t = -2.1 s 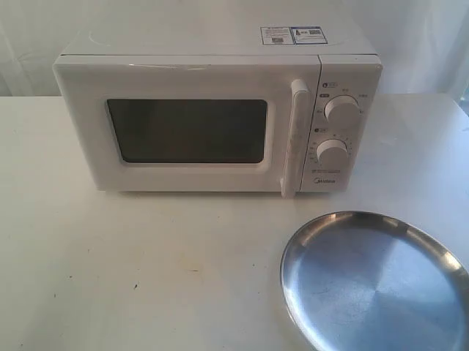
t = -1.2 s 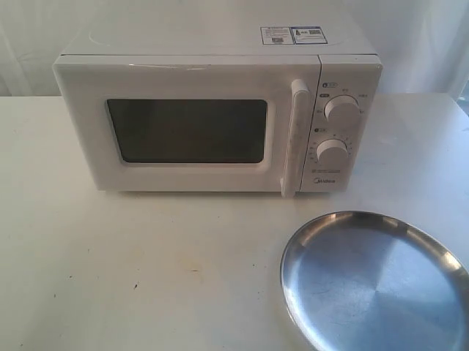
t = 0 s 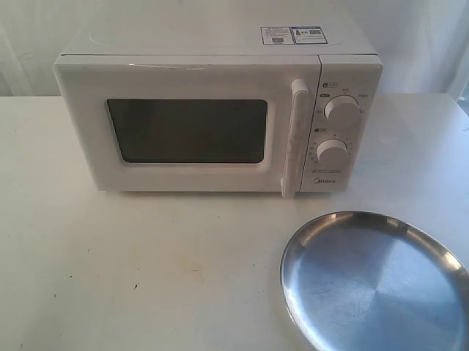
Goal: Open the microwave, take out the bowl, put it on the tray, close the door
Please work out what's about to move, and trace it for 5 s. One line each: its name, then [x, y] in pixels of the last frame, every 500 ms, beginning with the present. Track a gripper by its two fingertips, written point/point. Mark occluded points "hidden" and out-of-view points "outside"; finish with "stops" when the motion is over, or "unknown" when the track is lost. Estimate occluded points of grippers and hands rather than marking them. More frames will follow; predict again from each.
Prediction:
white microwave door: [188, 126] [188, 126] [188, 126] [188, 126] [188, 126] [187, 126] [185, 126] [184, 127] [182, 141] [173, 163] [166, 170]
round metal tray: [378, 290] [378, 290] [378, 290] [378, 290] [378, 290] [378, 290] [377, 289] [376, 289] [380, 284] [386, 276] [385, 273]
black robot gripper: outside outside [298, 123]/[300, 112] [304, 147]/[308, 139] [297, 142]/[315, 124] [290, 136]/[309, 121] [285, 134]/[304, 123] [283, 136]/[302, 124] [268, 167]/[283, 152] [261, 194]/[266, 180] [280, 175]/[283, 165]

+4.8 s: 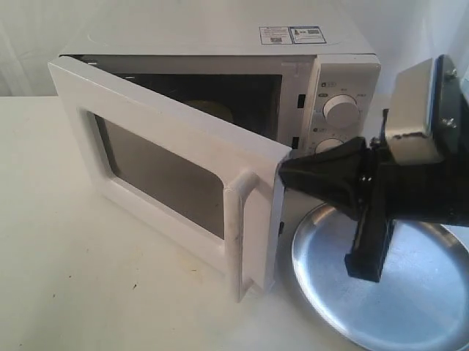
white microwave door: [166, 170] [166, 170] [156, 178] [128, 197] [107, 204] [100, 206] stops
cream bowl: [196, 127] [196, 127] [196, 127] [196, 127] [196, 127] [196, 127] [196, 127] [201, 119] [216, 115] [350, 199] [402, 238]
black robot gripper: [280, 175]/[283, 166] [281, 173]/[284, 164] [262, 194]/[265, 184] [262, 184]/[264, 175] [224, 153]/[245, 133] [203, 143]/[231, 118] [192, 144]/[218, 119] [188, 134]/[202, 122] [197, 126]/[204, 120] [319, 205]/[326, 197] [364, 241]/[372, 234]

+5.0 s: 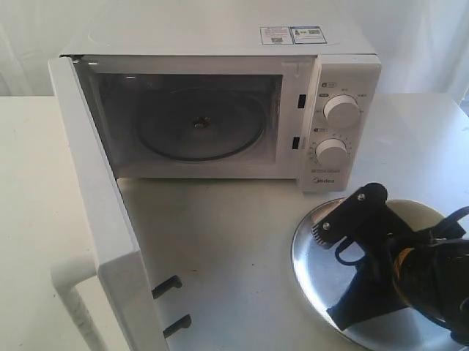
white microwave door: [103, 206] [103, 206] [103, 206] [103, 206] [103, 206] [115, 199] [139, 186] [163, 173] [92, 198] [39, 216] [35, 216]
cream bowl: [402, 238] [398, 254] [398, 258] [399, 260] [399, 260] hidden hidden [404, 260] stops
round metal tray: [385, 273] [385, 273] [385, 273] [385, 273] [385, 273] [387, 274] [391, 274] [395, 274] stops
black robot gripper: [364, 241]/[372, 234] [358, 256]/[368, 247] [322, 210]/[330, 198] [278, 148]/[283, 133] [22, 51]/[19, 28] [73, 125]/[83, 111] [141, 84]/[150, 73] [209, 44]/[216, 35] outside outside outside

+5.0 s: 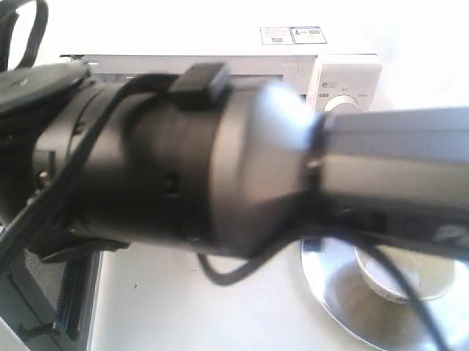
white microwave door: [35, 216] [111, 196] [173, 156] [186, 130] [187, 126] stops
black robot gripper: outside [99, 124]/[106, 117] [143, 113]/[150, 107] [222, 78]/[229, 72] [174, 29]/[181, 21] outside outside outside outside outside outside

